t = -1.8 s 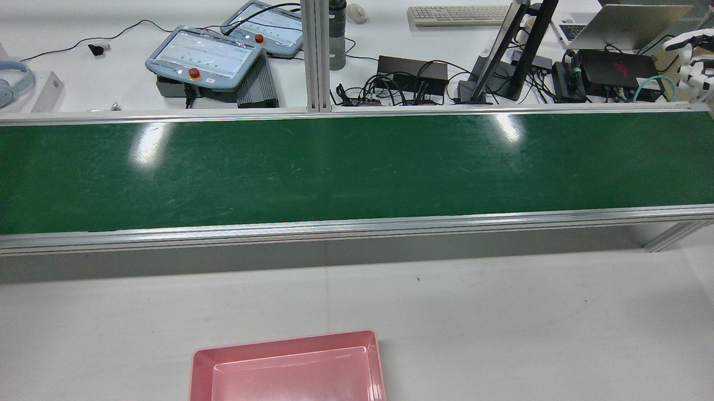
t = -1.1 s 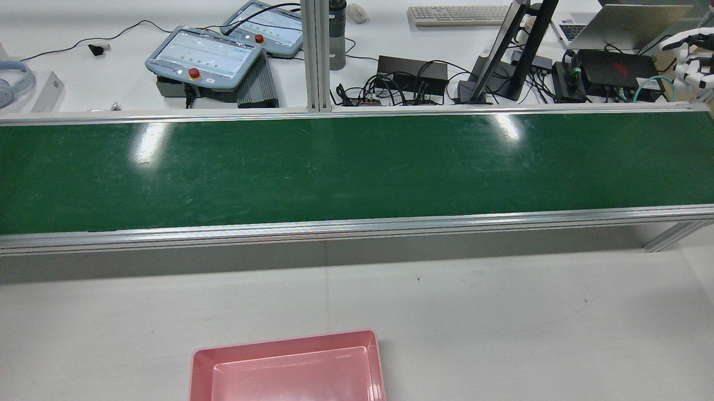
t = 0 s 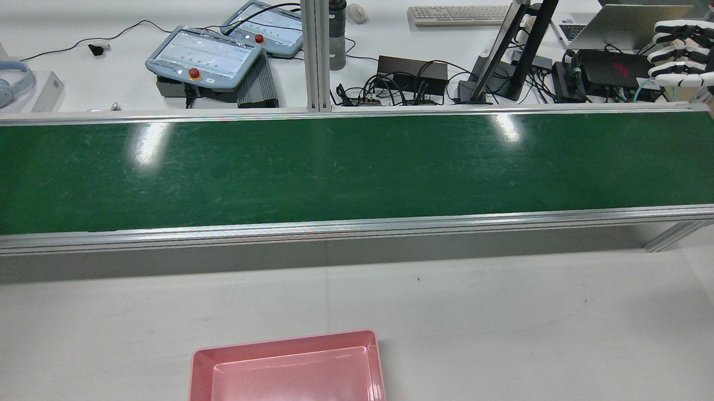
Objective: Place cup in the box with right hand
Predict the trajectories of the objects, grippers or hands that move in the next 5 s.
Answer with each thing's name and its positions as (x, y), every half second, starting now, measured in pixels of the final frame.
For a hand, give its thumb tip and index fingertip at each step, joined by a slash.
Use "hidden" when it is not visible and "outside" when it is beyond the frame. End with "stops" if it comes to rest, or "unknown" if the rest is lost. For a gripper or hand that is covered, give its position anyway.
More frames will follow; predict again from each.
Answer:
five-fingered robot hand: (654, 81)/(655, 26) (675, 71)/(654, 39) (673, 71)/(652, 41) (671, 70)/(650, 44) (671, 70)/(650, 44) (671, 70)/(650, 43) (671, 69)/(651, 41) (670, 69)/(651, 40) (669, 70)/(650, 40) (662, 70)/(648, 34) (652, 98)/(644, 38)

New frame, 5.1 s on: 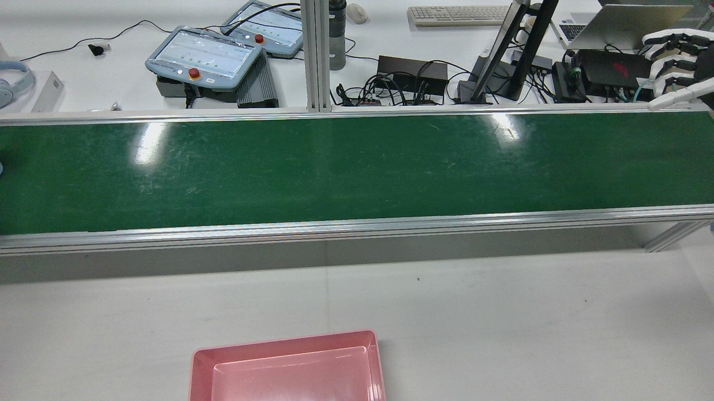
light blue plastic cup: (1, 168) (6, 165) (11, 160) (16, 154) (23, 151) (31, 149) (42, 149) (54, 149) (67, 148) (78, 148) (93, 147)
five-fingered robot hand: (650, 106)/(644, 41) (665, 72)/(654, 53) stops

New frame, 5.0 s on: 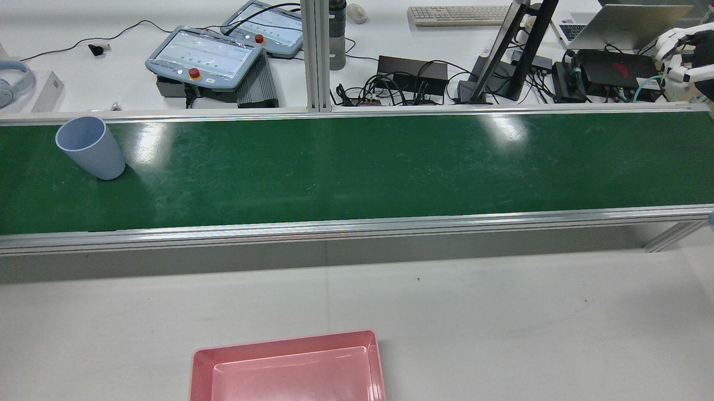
light blue plastic cup: (91, 147) (106, 147) (119, 146) (131, 145) (144, 145) (157, 145) (170, 144) (183, 144) (195, 144) (208, 143) (222, 143)
five-fingered robot hand: (668, 72)/(657, 51) (666, 70)/(655, 51) (666, 71)/(654, 51) (671, 66)/(660, 49) (677, 61)/(666, 48) (683, 57)/(673, 45) (689, 54)/(681, 40) (696, 51)/(689, 36) (702, 48)/(696, 33) (699, 45)/(692, 30) (674, 40)/(666, 27)

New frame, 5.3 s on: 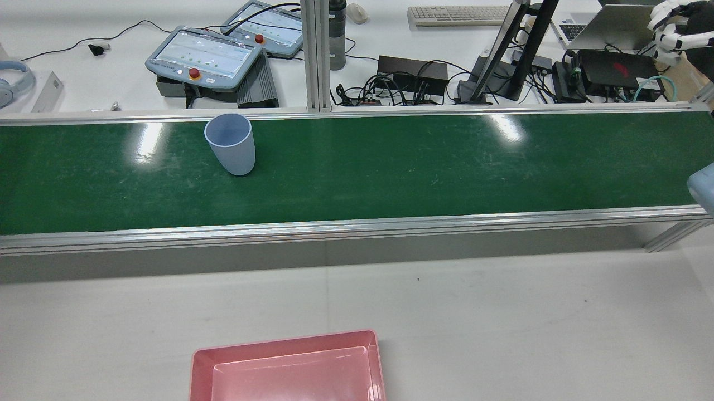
light blue plastic cup: (231, 143) (244, 143) (257, 141) (269, 141) (282, 141) (295, 141) (308, 140) (320, 139) (332, 139) (344, 139) (356, 139)
five-fingered robot hand: (658, 39)/(649, 27) (609, 66)/(600, 52) (610, 70)/(600, 57) (598, 80)/(586, 70) (576, 81)/(563, 68) (574, 84)/(562, 73) (576, 88)/(563, 76) (581, 93)/(568, 78) stops

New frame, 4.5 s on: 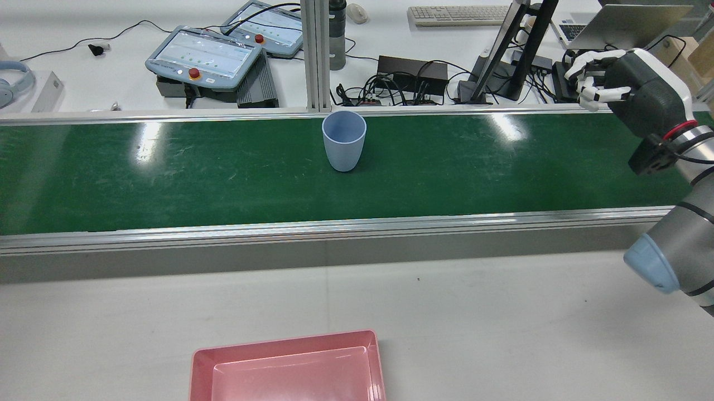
light blue plastic cup: (344, 139) (356, 139) (368, 138) (381, 138) (394, 138) (405, 137) (417, 137) (430, 137) (442, 136) (454, 136) (465, 136)
five-fingered robot hand: (581, 94)/(566, 76) (580, 95)/(566, 79) (579, 96)/(565, 81) (576, 97)/(561, 82) (575, 98)/(559, 83) (567, 103)/(553, 73) (554, 118)/(539, 66) (542, 139)/(522, 66) (521, 148)/(498, 74) (503, 155)/(478, 83) (497, 156)/(470, 88)

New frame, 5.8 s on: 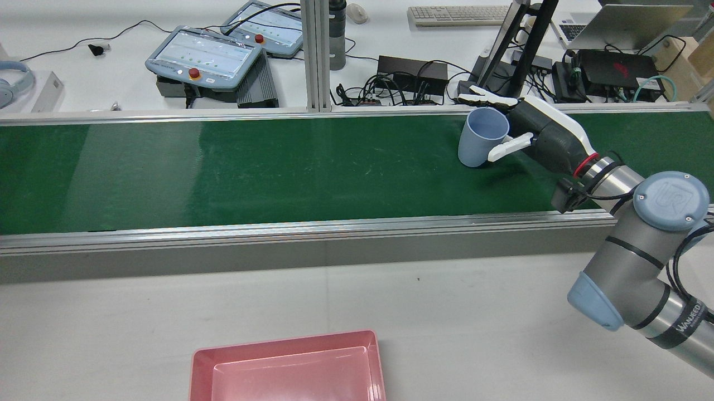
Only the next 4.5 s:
light blue plastic cup: (483, 136) (488, 136) (496, 126) (499, 111) (478, 137) (398, 268) (342, 366) (351, 383) hidden hidden
five-fingered robot hand: (489, 158)/(459, 97) (479, 160)/(459, 110) (476, 151)/(462, 110) (478, 137)/(461, 97) (458, 168)/(434, 125) (388, 306)/(347, 267) (357, 400)/(291, 364) (378, 397)/(292, 350) (385, 372)/(307, 295) (392, 347)/(322, 240)

